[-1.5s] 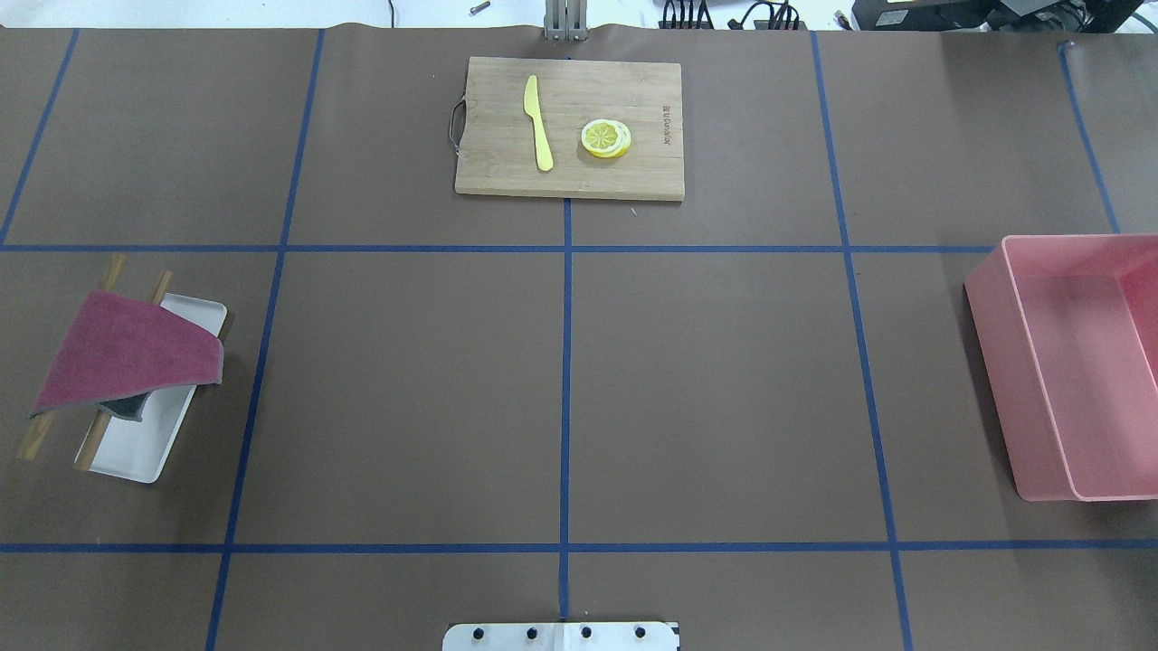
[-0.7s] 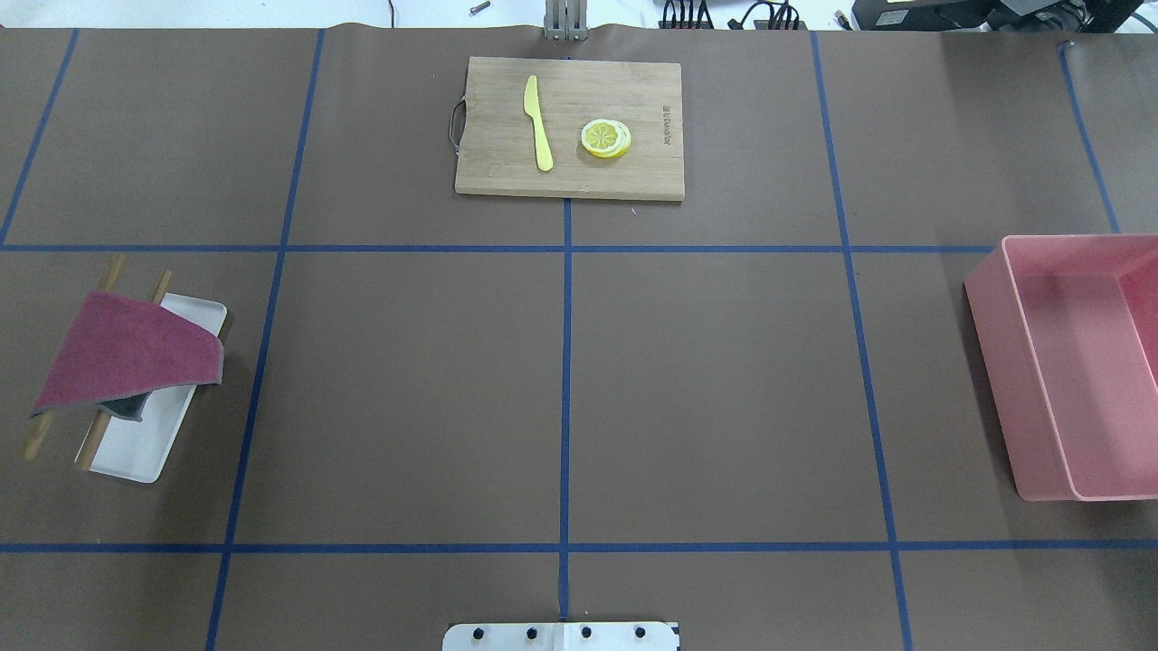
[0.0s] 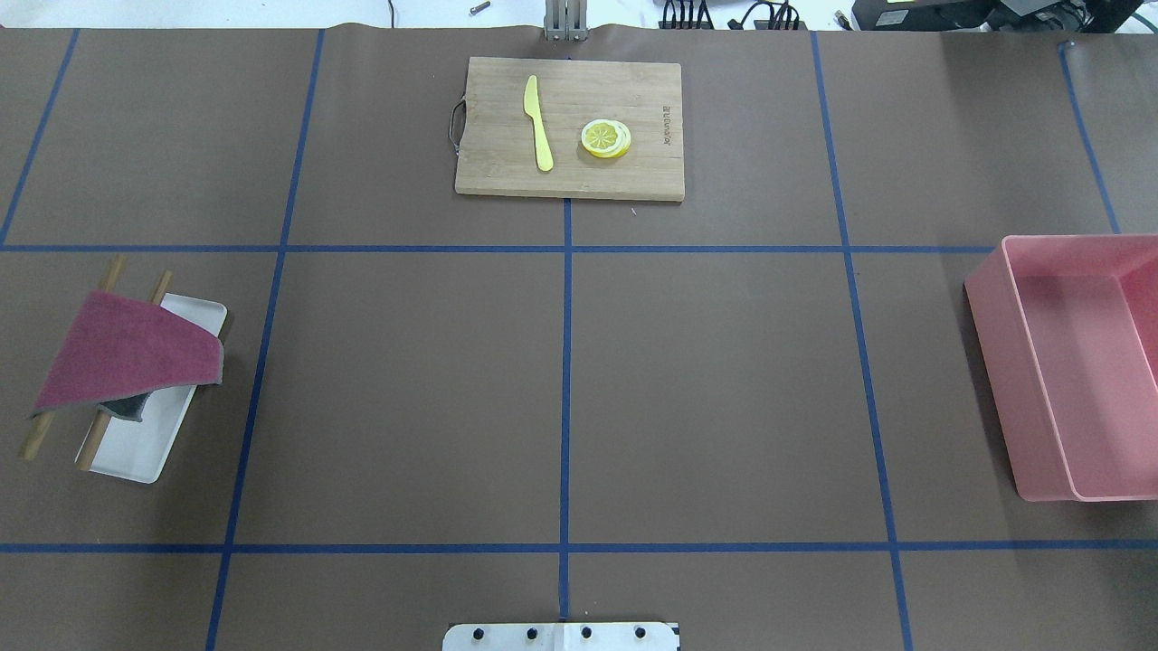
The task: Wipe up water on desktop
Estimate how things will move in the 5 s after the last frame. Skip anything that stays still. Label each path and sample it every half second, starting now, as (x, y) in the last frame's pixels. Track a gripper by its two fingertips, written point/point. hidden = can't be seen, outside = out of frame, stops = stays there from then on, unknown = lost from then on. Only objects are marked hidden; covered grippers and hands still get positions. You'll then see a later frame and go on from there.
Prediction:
pink and grey cloth: (127, 353) (127, 353) (127, 353) (127, 353) (127, 353) (127, 353) (163, 298) (247, 211) (334, 170) (425, 210) (465, 252)
robot's left gripper: outside outside outside/(21, 306) (40, 321)/(69, 328) (64, 332)/(76, 334) (72, 332)/(72, 332) (108, 279)/(109, 279) (193, 173)/(193, 173) (295, 128)/(295, 128) (401, 172)/(401, 171) (447, 221)/(447, 220)
robot's right gripper: outside (1147, 269)/outside (1043, 284)/(1120, 290) (1024, 286)/(1101, 291) (1023, 286)/(1099, 291) (1017, 282)/(1093, 287) (931, 233)/(1005, 232) (689, 240)/(760, 225) (559, 314)/(634, 288) (503, 326)/(567, 303) (499, 318)/(544, 301)

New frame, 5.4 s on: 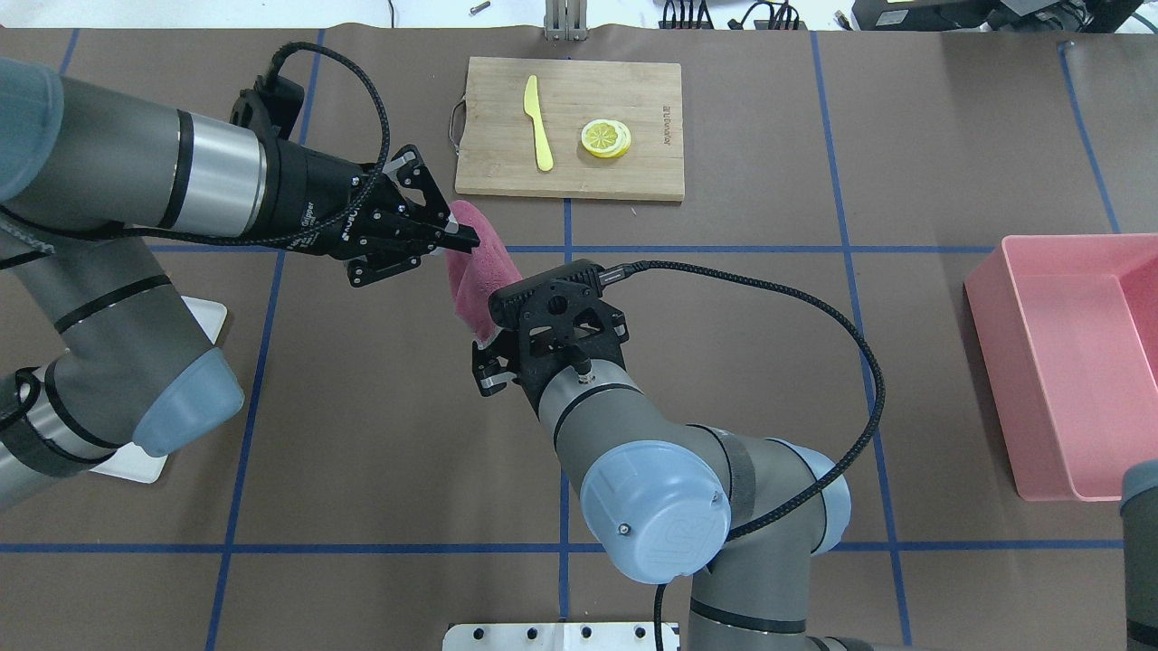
pink and grey cloth: (483, 275) (483, 280) (496, 283) (511, 343) (598, 309) (690, 268) (795, 296) (827, 318) (768, 331) (580, 320) (665, 347)
robot's left gripper: (474, 241)/(474, 241) (483, 248)/(484, 248) (482, 250)/(482, 249) (445, 254)/(468, 226) (223, 204)/(272, 161) outside/(36, 185) outside outside outside outside outside
robot's right gripper: (492, 317)/(543, 298) (482, 329)/(543, 305) (501, 317)/(518, 311) (518, 311)/(520, 310) (577, 284)/(579, 283) (684, 246)/(686, 246) (816, 277)/(817, 276) (893, 317)/(895, 317) (732, 304)/(734, 304) (565, 297)/(567, 298) (686, 336)/(688, 336)

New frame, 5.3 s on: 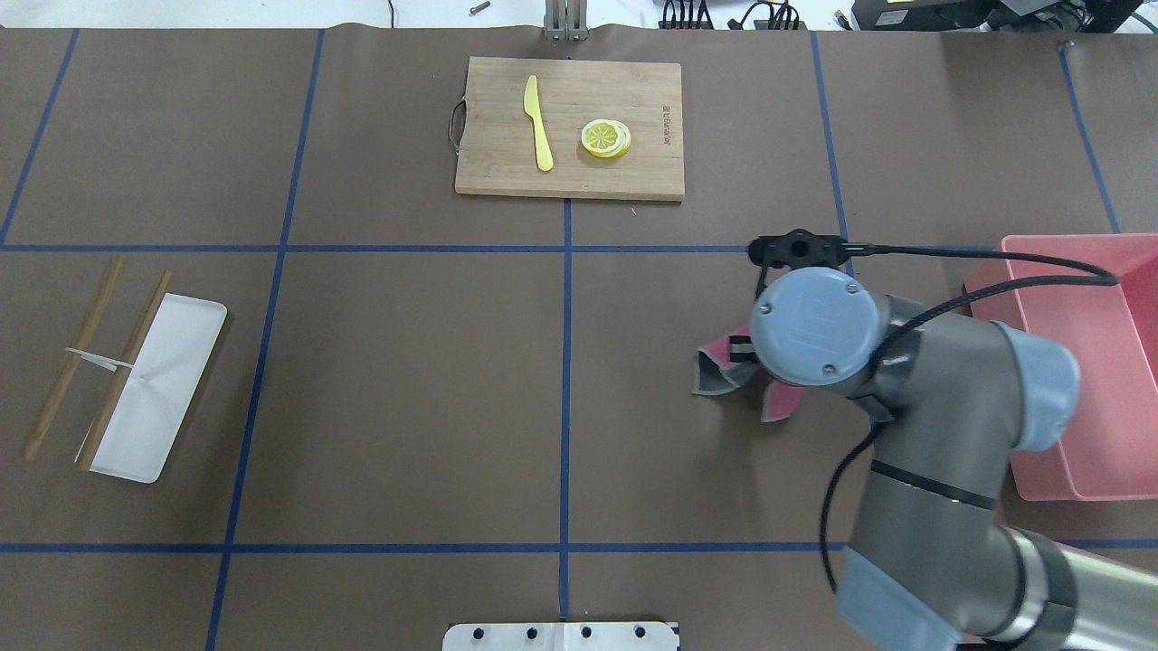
pink and grey cloth: (755, 369) (873, 396) (821, 367) (747, 330) (752, 280) (1110, 280) hidden (1156, 396) (1115, 398) stops
robot's right gripper: (839, 359)/(841, 359) (910, 369)/(912, 369) (695, 356)/(696, 356) (627, 298)/(629, 299) (862, 229)/(864, 229) outside outside outside outside outside outside

